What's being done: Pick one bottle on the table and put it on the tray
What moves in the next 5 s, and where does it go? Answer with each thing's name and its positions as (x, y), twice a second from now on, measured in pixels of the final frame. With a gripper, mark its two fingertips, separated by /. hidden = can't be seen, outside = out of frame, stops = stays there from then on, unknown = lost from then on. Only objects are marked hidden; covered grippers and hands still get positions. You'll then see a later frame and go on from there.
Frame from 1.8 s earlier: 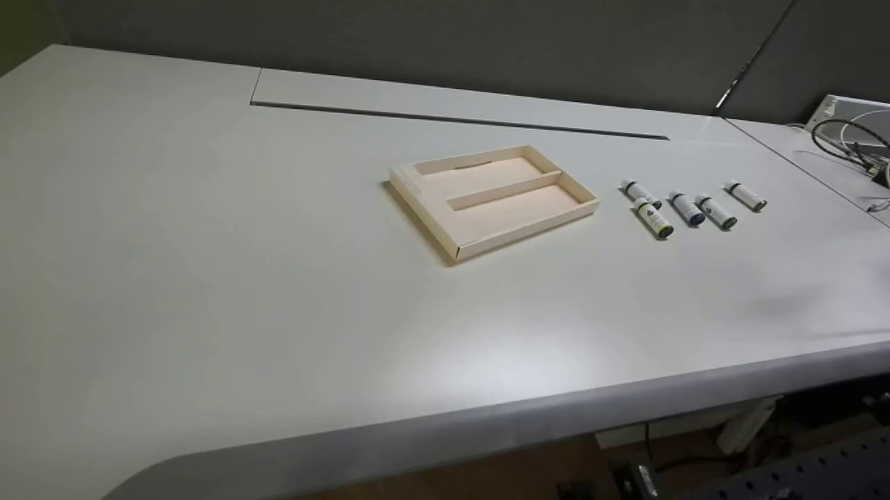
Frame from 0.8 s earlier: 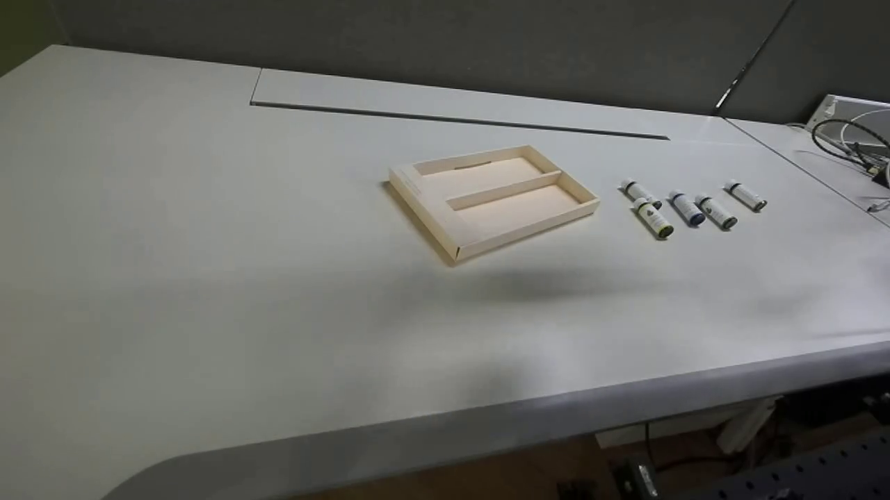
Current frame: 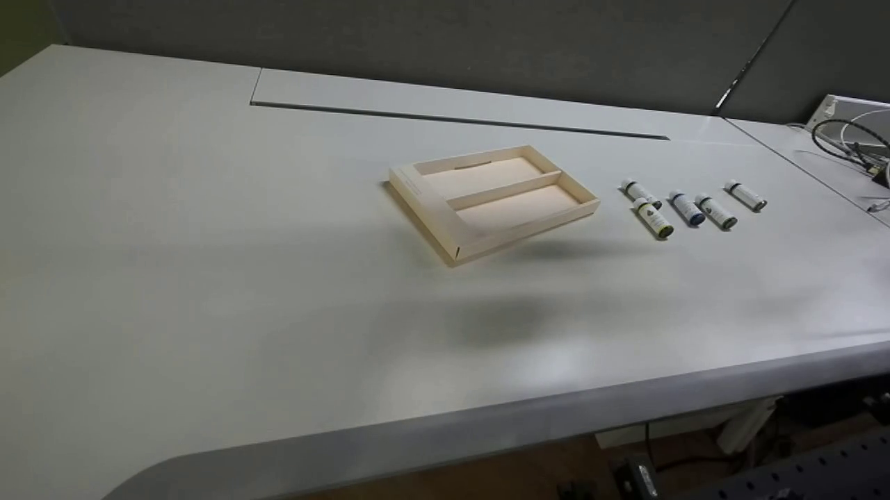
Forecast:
white-labelled dark bottle: (641, 194) (641, 194) (641, 194) (641, 194) (641, 194) (641, 194) (641, 191) (636, 178) (604, 161) (571, 144) (558, 145)
white-labelled yellow-green bottle: (652, 218) (652, 218) (652, 218) (652, 218) (652, 218) (652, 218) (647, 220) (631, 227) (624, 230) (617, 233) (618, 233)
gripper: outside (736, 55)/(694, 52) (694, 125)/(665, 124) (665, 154)/(634, 147) (652, 174)/(620, 166) (641, 185)/(615, 179) (635, 186)/(625, 183) (639, 162)/(630, 159) (612, 123)/(603, 119) (568, 124)/(558, 122) (552, 139)/(543, 138)

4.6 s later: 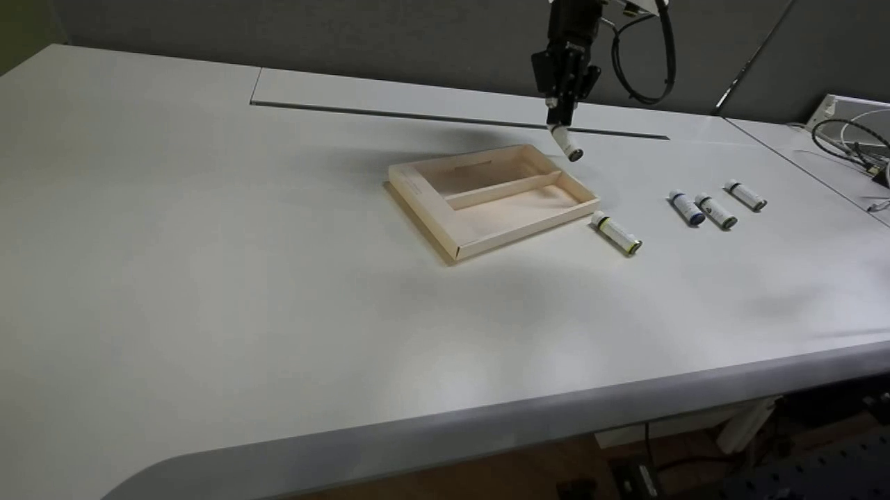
white-labelled dark bottle: (565, 140) (557, 146) (549, 151) (548, 146) (542, 151) (538, 153) stops
gripper: (562, 127)/(553, 125) (550, 141)/(541, 140) (547, 136)/(538, 135) (545, 131)/(536, 130) (540, 136)/(531, 136) (536, 139)/(526, 139) (546, 131)/(518, 128) (536, 120)/(519, 119) (519, 121)/(518, 121) (516, 133)/(516, 133) (517, 137)/(517, 137)

